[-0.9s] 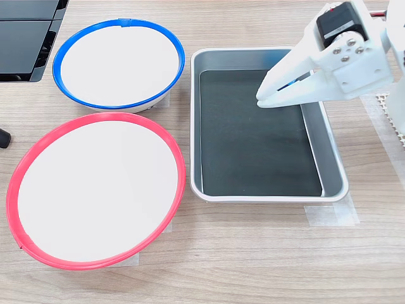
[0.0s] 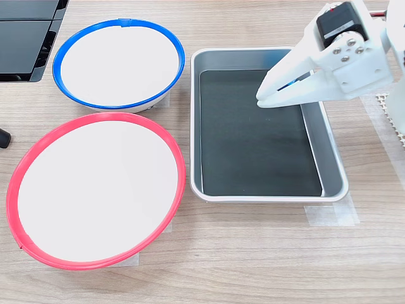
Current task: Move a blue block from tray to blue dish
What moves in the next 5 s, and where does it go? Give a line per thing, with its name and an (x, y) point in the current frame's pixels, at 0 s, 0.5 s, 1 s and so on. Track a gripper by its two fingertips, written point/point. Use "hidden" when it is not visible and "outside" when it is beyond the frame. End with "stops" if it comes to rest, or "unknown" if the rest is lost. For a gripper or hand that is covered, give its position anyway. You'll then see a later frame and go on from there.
blue block: (285, 83) (285, 83) (285, 83) (285, 83) (283, 83) (282, 82) (209, 69) (136, 56) (117, 63) (130, 78) (130, 78)
white robot gripper: (257, 98)/(258, 105) (264, 81)/(274, 89) (271, 65)/(289, 74) (278, 49)/(305, 59) (273, 62)/(302, 72) (269, 75)/(299, 85) (197, 46)/(225, 63) (124, 17)/(150, 41) (155, 36)/(170, 54) (236, 78)/(237, 87) (247, 89)/(248, 97)

